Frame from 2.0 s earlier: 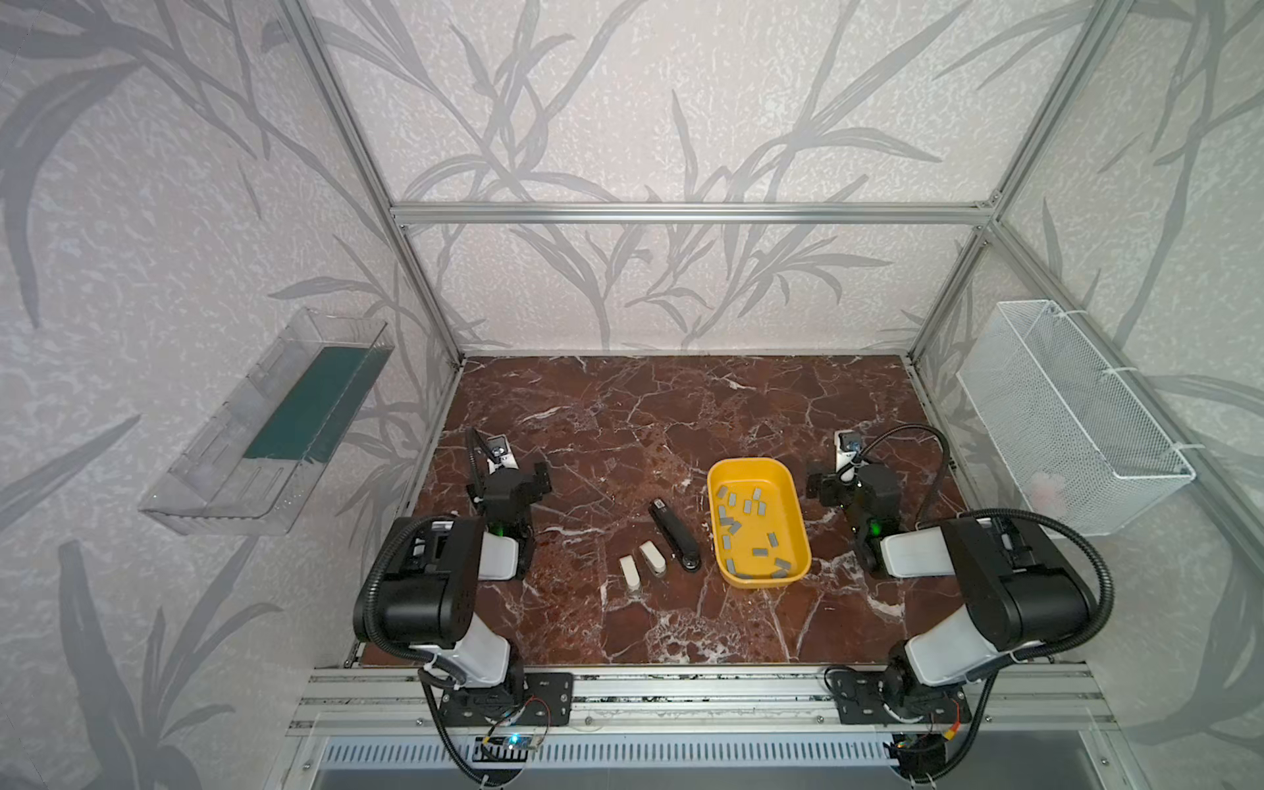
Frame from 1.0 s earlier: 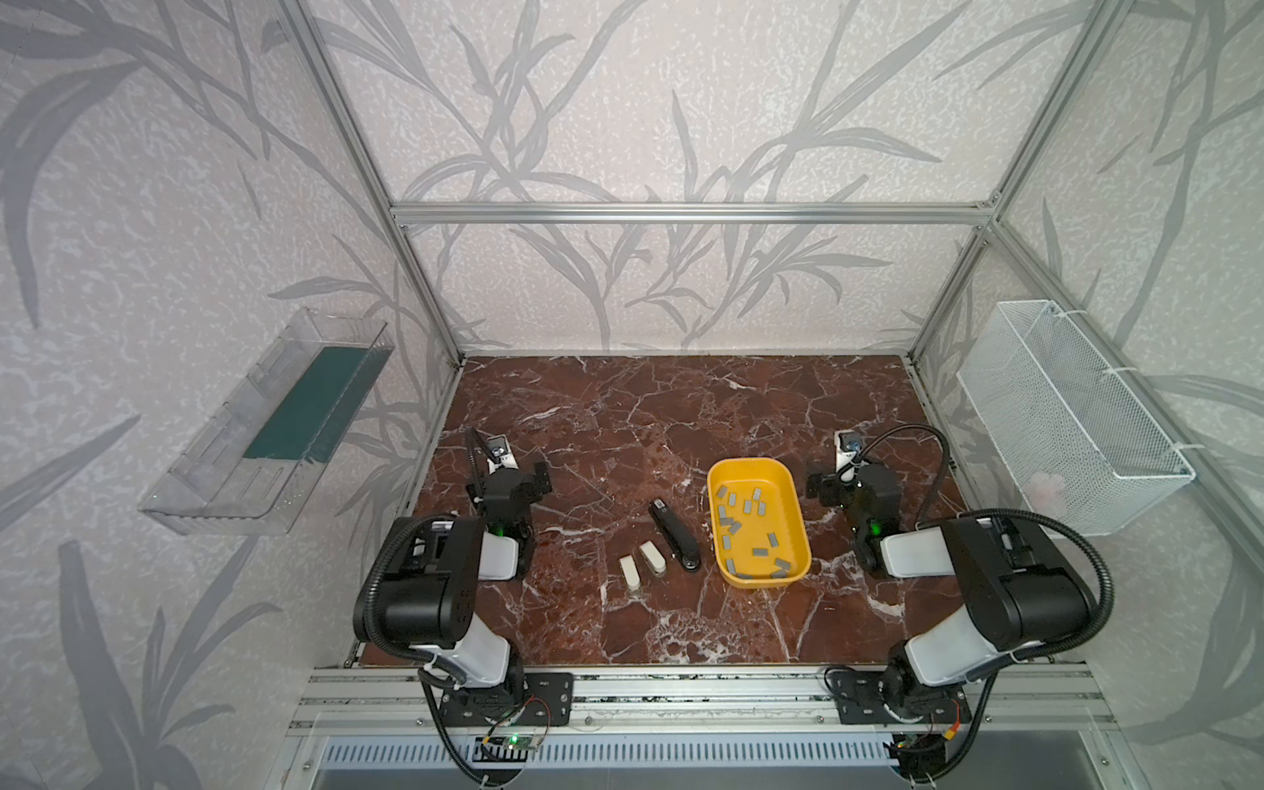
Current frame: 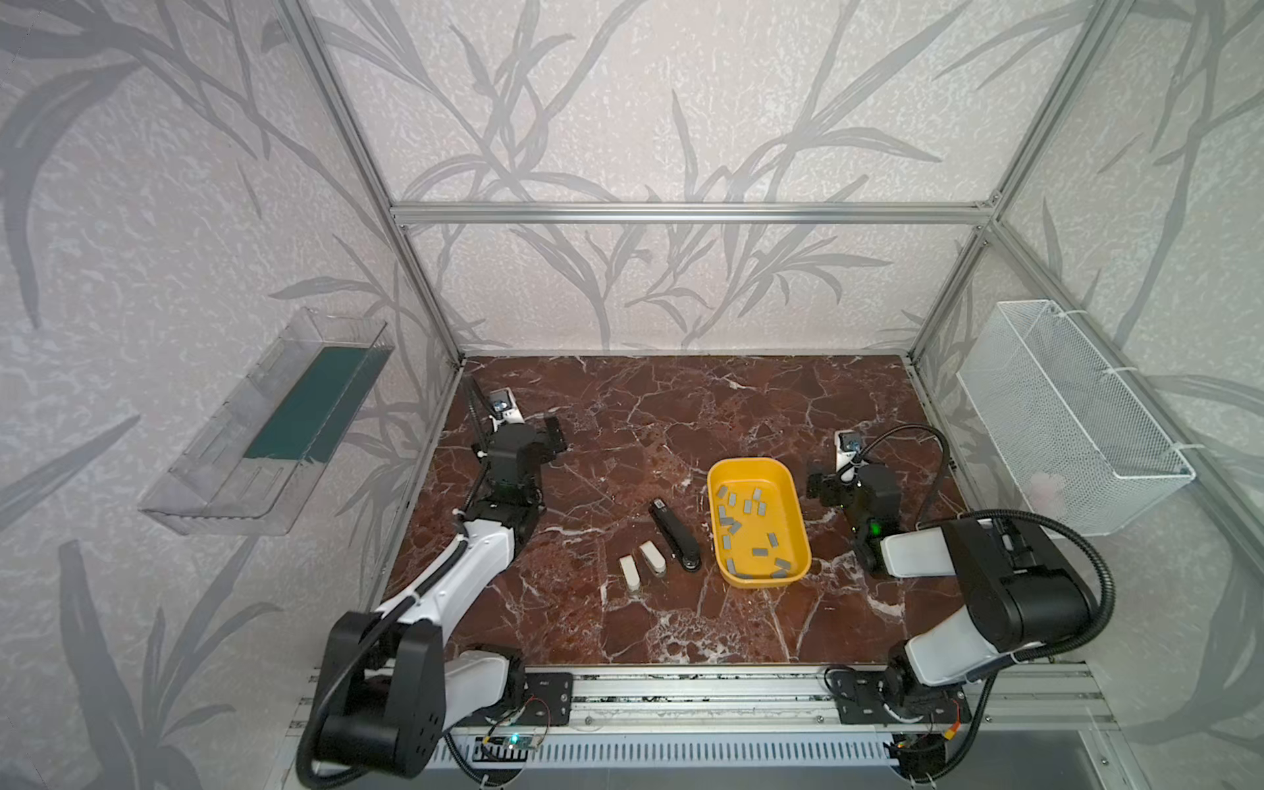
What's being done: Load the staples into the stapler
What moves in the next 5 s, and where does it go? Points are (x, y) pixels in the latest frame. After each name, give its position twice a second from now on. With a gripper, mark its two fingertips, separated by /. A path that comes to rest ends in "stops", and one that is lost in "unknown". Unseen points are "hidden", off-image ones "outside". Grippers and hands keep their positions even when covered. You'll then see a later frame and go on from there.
robot's left gripper: (493, 428)/(545, 413) (506, 379)/(543, 349) (516, 326)/(564, 317) (600, 412)/(621, 451) (624, 442)/(630, 495) (638, 457)/(639, 509) (656, 474)/(650, 524) (672, 469)/(661, 514) (695, 500)/(678, 542) (703, 521)/(683, 560) (702, 544)/(687, 568)
robot's right gripper: (809, 461)/(855, 456) (850, 416)/(900, 431) (694, 489)/(723, 481) (690, 536)/(708, 528) (681, 549)/(693, 543) (693, 538)/(705, 535) (705, 530)/(718, 527) (712, 517)/(735, 511) (741, 501)/(772, 495) stops

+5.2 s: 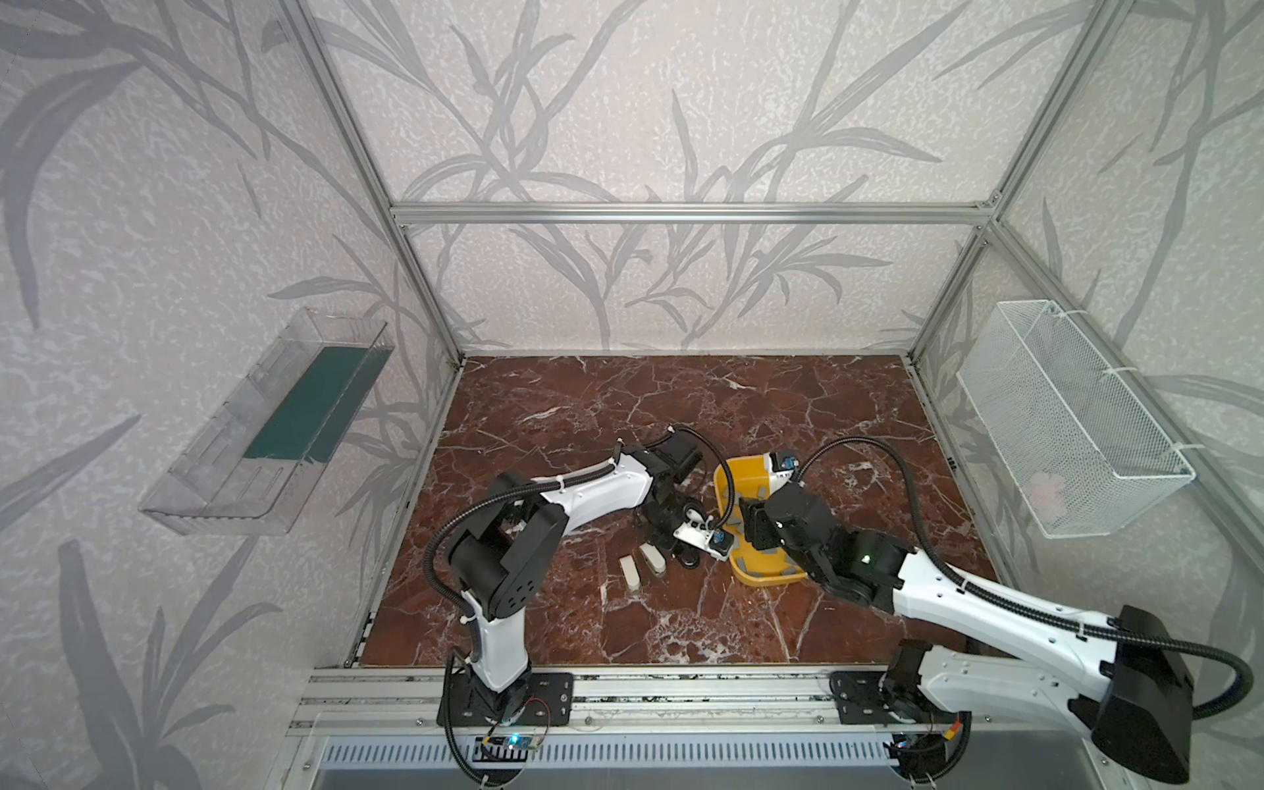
black stapler: (671, 533) (671, 534) (670, 536) (664, 515) (655, 484) (655, 480) (659, 489) (664, 499) (668, 506) (675, 500) (677, 489)
robot's left gripper: (702, 542)/(691, 560) (698, 535)/(684, 558) (696, 538)/(686, 554) (692, 529)/(686, 541) (678, 443)/(678, 457) (677, 447)/(678, 462) (687, 466)/(687, 481) (695, 483)/(694, 498) (698, 491)/(696, 506) (698, 490)/(695, 505) (687, 477)/(686, 492)
robot's right gripper: (741, 500)/(772, 496) (741, 501)/(772, 496) (741, 501)/(772, 496) (741, 501)/(773, 496) (739, 498)/(772, 492) (723, 483)/(753, 479) (715, 494)/(744, 484) (705, 498)/(729, 489) (710, 495)/(734, 489) (713, 488)/(716, 488) (710, 474)/(713, 474)

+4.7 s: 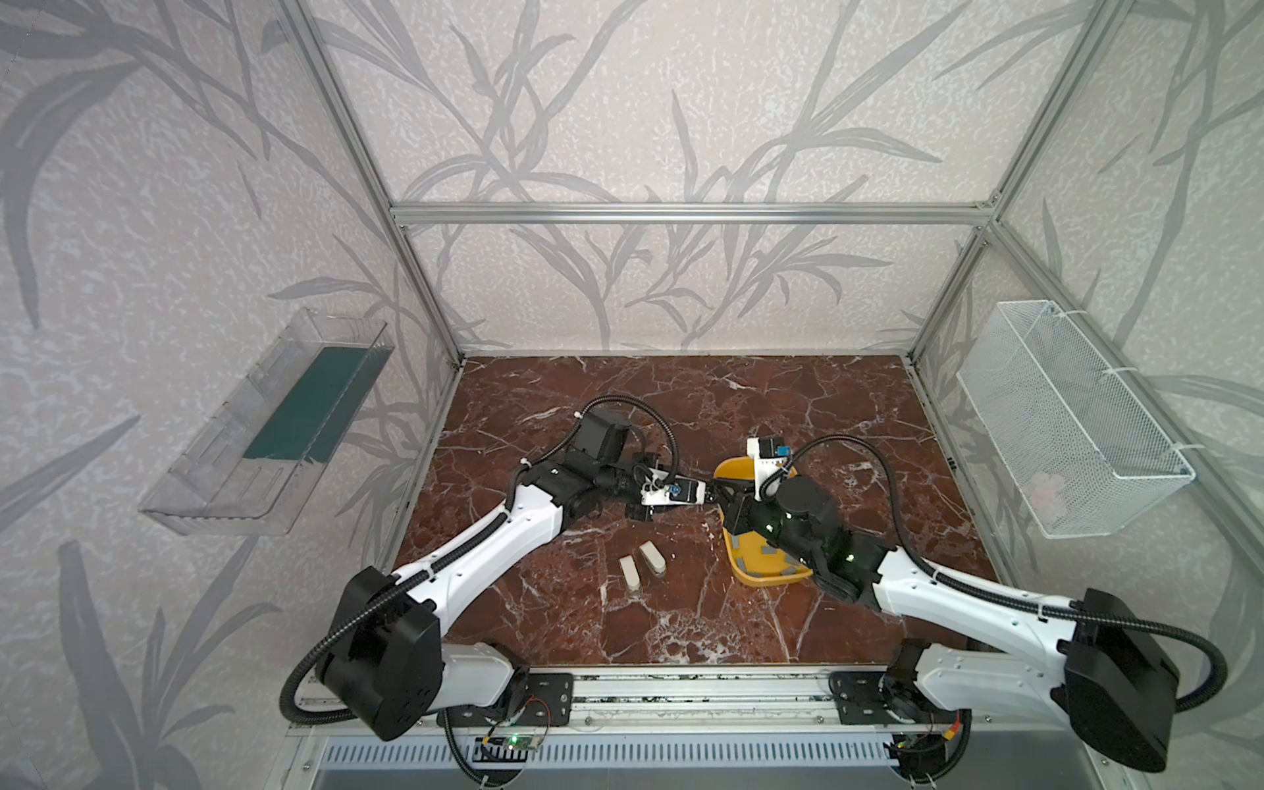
black stapler: (677, 496) (677, 486) (670, 482) (663, 483) (665, 509) (664, 511) (660, 504) (662, 508) (663, 513) (654, 502) (645, 498)
robot's left gripper: (693, 483)/(691, 498) (680, 471)/(680, 486) (674, 466)/(674, 482) (674, 466)/(674, 481) (686, 504)/(682, 519) (683, 504)/(679, 519) (679, 489)/(676, 505) (682, 496)/(678, 511) (690, 506)/(685, 522) (674, 495)/(670, 511) (663, 478)/(660, 495)
robot's right gripper: (714, 481)/(716, 481) (716, 472)/(718, 472) (718, 471)/(724, 471) (727, 475)/(760, 471) (727, 493)/(746, 479) (693, 512)/(706, 496) (682, 514)/(690, 503) (705, 504)/(719, 485) (684, 520)/(695, 502) (676, 513)/(683, 500) (675, 513)/(683, 500)

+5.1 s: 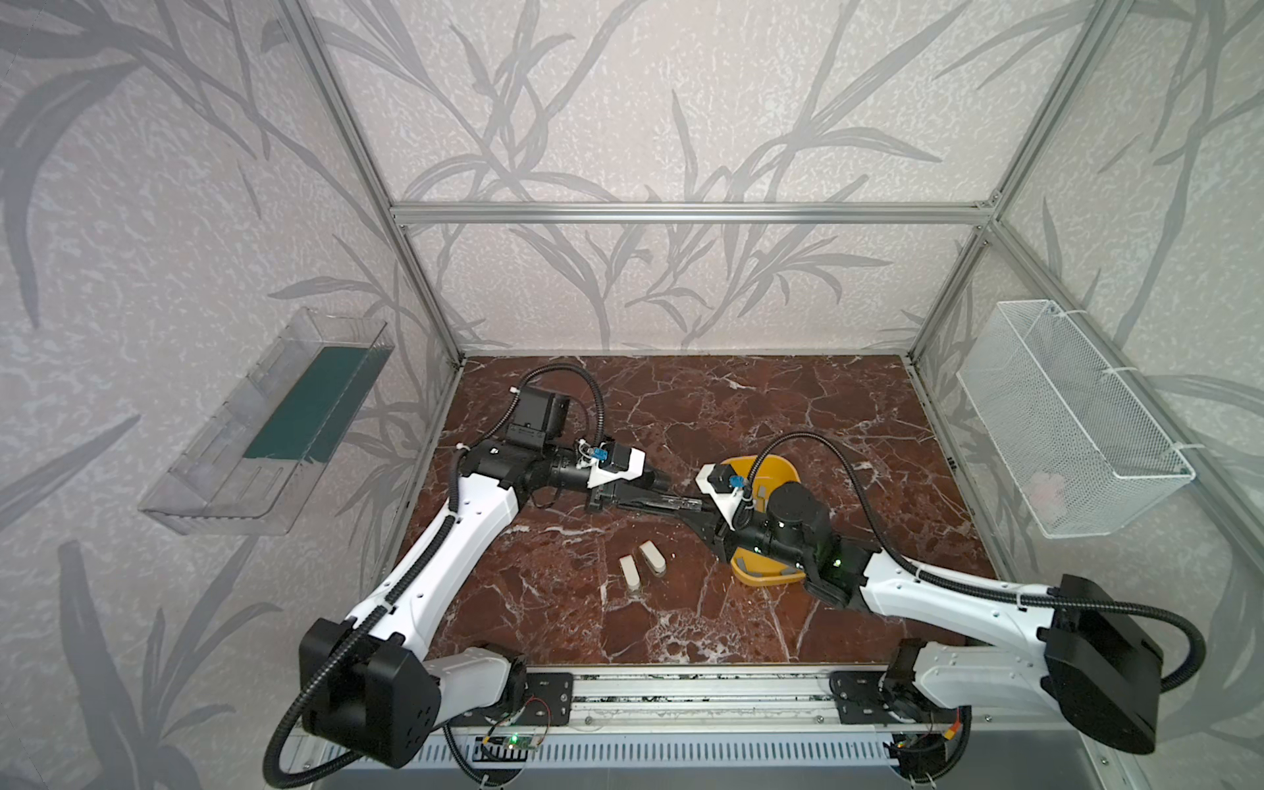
black stapler: (644, 498) (644, 494) (642, 498) (643, 499) (651, 498) (654, 505) (658, 507) (666, 503) stops
robot's left gripper: (664, 477)/(661, 494) (667, 473)/(665, 490) (662, 465)/(658, 481) (659, 462)/(658, 478) (638, 446)/(638, 462) (607, 415)/(613, 443) (583, 386)/(601, 419) (604, 399)/(617, 433) (623, 418)/(632, 455) (627, 426)/(634, 464) (632, 438)/(636, 476)
robot's right gripper: (674, 515)/(682, 502) (669, 517)/(678, 503) (661, 521)/(665, 512) (666, 526)/(670, 518) (679, 530)/(684, 522) (688, 529)/(693, 522) (698, 534)/(703, 528) (679, 524)/(686, 520) (684, 529)/(691, 526) (678, 531)/(693, 526) (667, 528)/(699, 514)

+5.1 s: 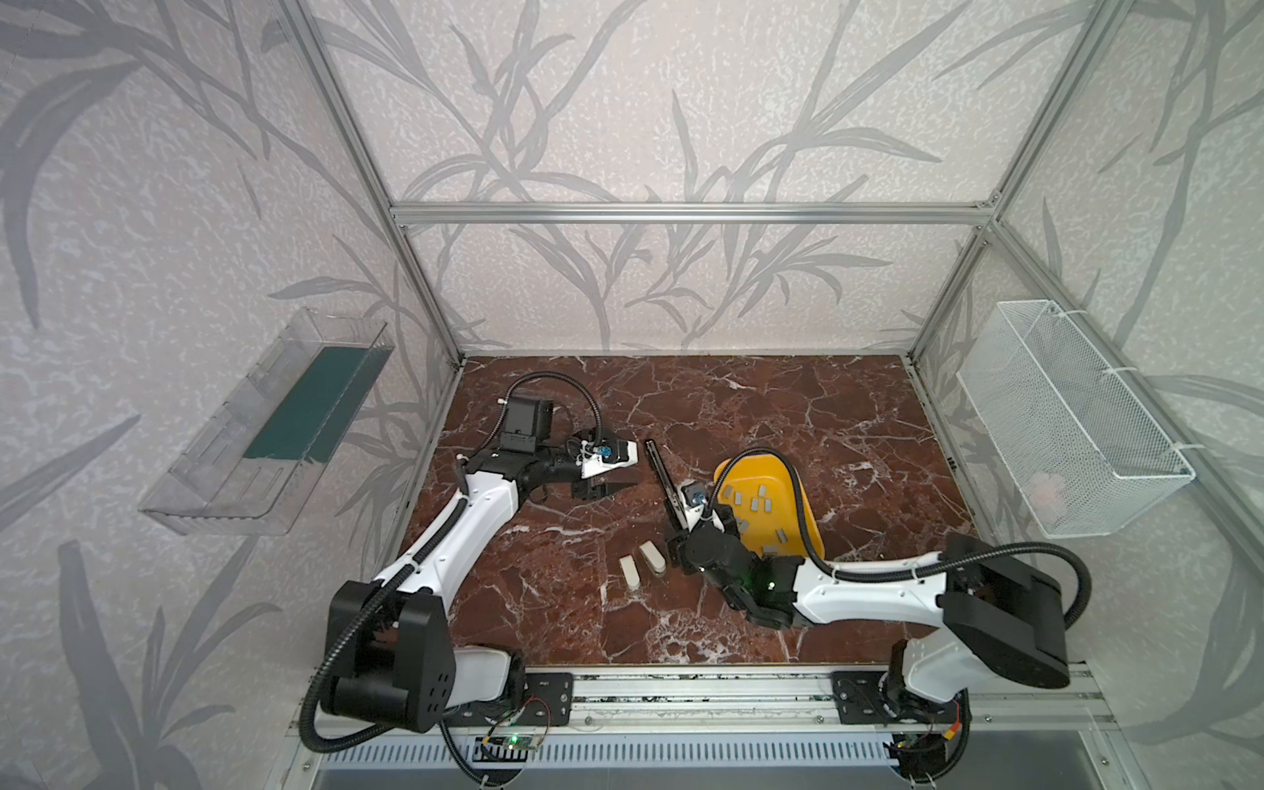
robot's left gripper: (634, 445)/(637, 483) (655, 493)/(645, 527) (671, 541)/(653, 568) (668, 557)/(650, 578) (668, 558)/(652, 576) (666, 561)/(659, 569) (670, 529)/(664, 538) (682, 504)/(678, 515) stops
robot's right gripper: (664, 523)/(701, 506) (703, 503)/(747, 486) (705, 500)/(749, 484) (706, 502)/(749, 486) (705, 503)/(748, 487) (706, 503)/(749, 488) (730, 491)/(773, 485) (708, 502)/(739, 491) (691, 514)/(719, 499) (691, 507)/(716, 497) (688, 500)/(710, 492)

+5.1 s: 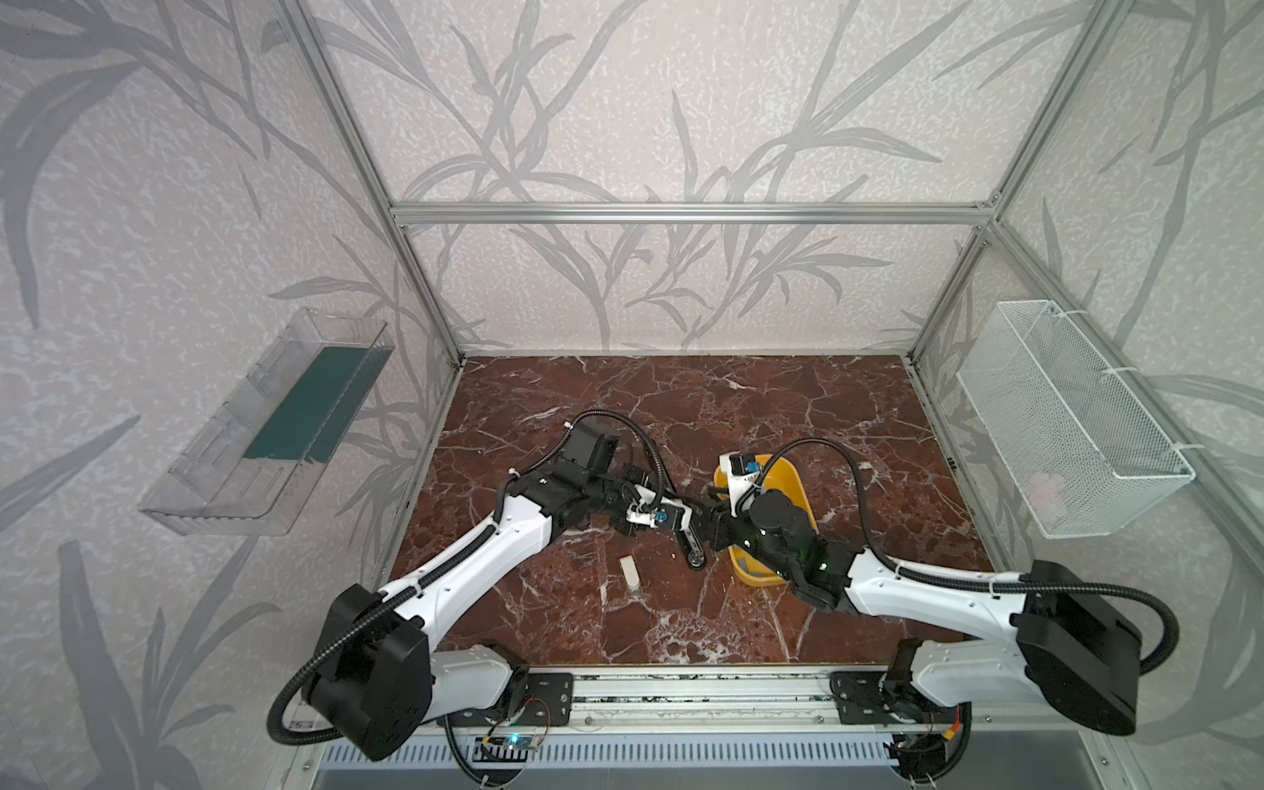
robot's right gripper: (687, 498)/(709, 491) (696, 505)/(719, 499) (708, 502)/(721, 499) (706, 501)/(710, 498) (686, 504)/(688, 502) (684, 512)/(687, 510) (681, 510)/(697, 500) (678, 540)/(699, 506) (667, 525)/(689, 487) (668, 550)/(687, 508) (668, 551)/(685, 513)

